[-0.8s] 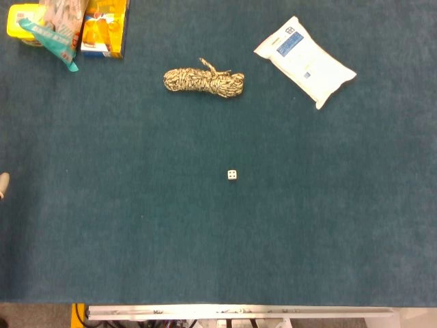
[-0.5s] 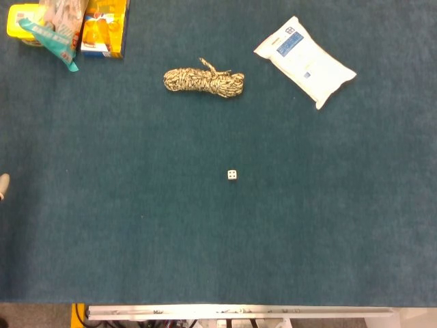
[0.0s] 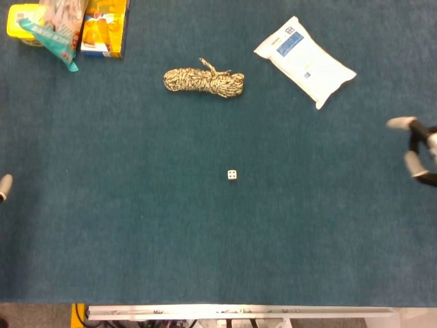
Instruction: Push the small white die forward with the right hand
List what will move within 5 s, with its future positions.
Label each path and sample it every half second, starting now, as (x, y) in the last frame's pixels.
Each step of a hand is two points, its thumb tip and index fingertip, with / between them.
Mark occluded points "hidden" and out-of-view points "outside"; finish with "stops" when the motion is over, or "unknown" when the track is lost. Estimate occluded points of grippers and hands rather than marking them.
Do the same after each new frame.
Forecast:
small white die: (232, 175) (232, 175) (232, 175) (232, 175) (231, 173) (226, 161) (225, 156) (223, 154) (219, 150) stops
left robot hand: (8, 176)/(0, 120) (12, 179)/(1, 119) (10, 180)/(0, 119) (7, 180)/(0, 121) (3, 180)/(0, 121) (1, 180)/(0, 122) (1, 180)/(0, 122) (0, 181)/(0, 123) outside outside (3, 174)/(0, 118)
right robot hand: (409, 154)/(389, 124) (313, 172)/(280, 159) (278, 182)/(250, 176) (262, 187)/(237, 182) (257, 184)/(234, 181) (250, 170)/(228, 166) (251, 166)/(229, 161) (249, 164)/(227, 159) (245, 152)/(222, 146) (304, 121)/(276, 100) outside

